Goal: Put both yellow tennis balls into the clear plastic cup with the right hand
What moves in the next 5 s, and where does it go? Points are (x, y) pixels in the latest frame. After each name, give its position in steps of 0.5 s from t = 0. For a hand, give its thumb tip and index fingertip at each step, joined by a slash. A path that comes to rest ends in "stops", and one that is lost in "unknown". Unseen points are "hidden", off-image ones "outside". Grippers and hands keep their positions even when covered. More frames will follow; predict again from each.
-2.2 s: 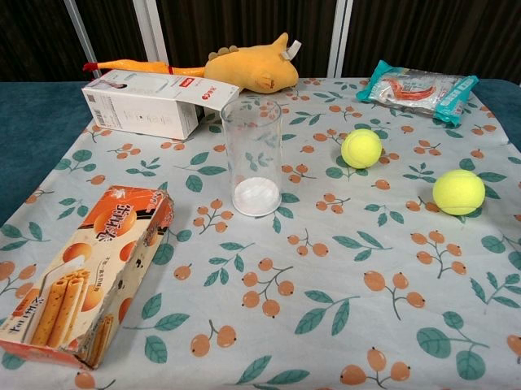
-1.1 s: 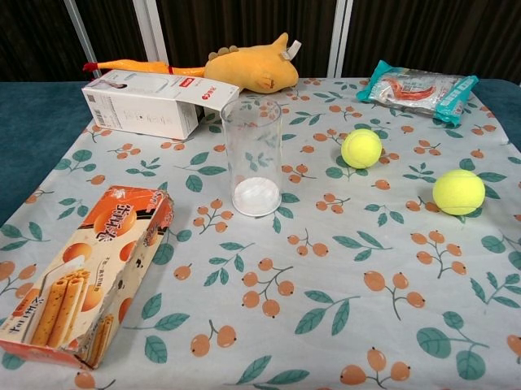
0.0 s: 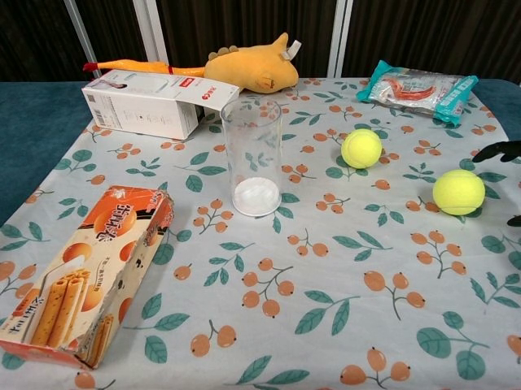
yellow tennis ball: (458, 193) (458, 193) (459, 193) (460, 191) (457, 170) (455, 123) (378, 32) (284, 32) (249, 61) (254, 105) (260, 186)
right robot hand: (508, 223)/(473, 160) (465, 214)/(435, 152) (450, 212)/(424, 161) (452, 211)/(431, 169) (452, 190)/(434, 159) (448, 144)/(431, 112) (370, 55)/(360, 16) (278, 58)/(265, 13) (244, 87)/(226, 43) (253, 107)/(231, 68) (285, 92)/(261, 57)

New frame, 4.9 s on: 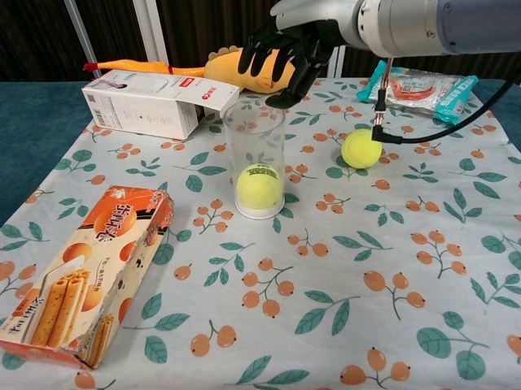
yellow tennis ball: (361, 149) (361, 149) (361, 149) (361, 148) (360, 148) (360, 143) (362, 132) (339, 68) (277, 29) (260, 63) (259, 106)
right robot hand: (266, 102)/(241, 71) (354, 98)/(335, 53) (396, 148)/(378, 101) (377, 162)/(364, 122) (361, 161)/(351, 132) (353, 161)/(344, 131) (351, 149)/(344, 121) (328, 91)/(317, 56) (266, 57)/(252, 16) (251, 91)/(231, 51) (261, 99)/(236, 56)

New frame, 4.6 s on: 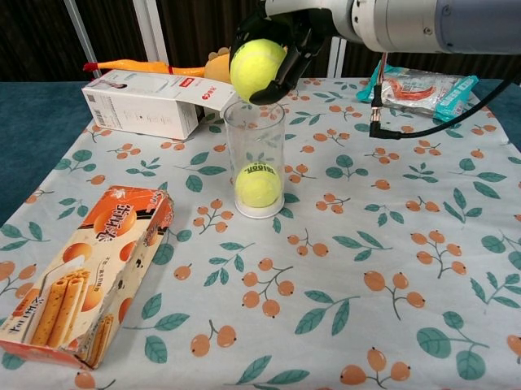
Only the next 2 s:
yellow tennis ball: (260, 71) (259, 114) (258, 149) stops
right robot hand: (251, 99)/(230, 60) (263, 99)/(238, 55) (300, 89)/(275, 41) (409, 50)/(399, 0) outside

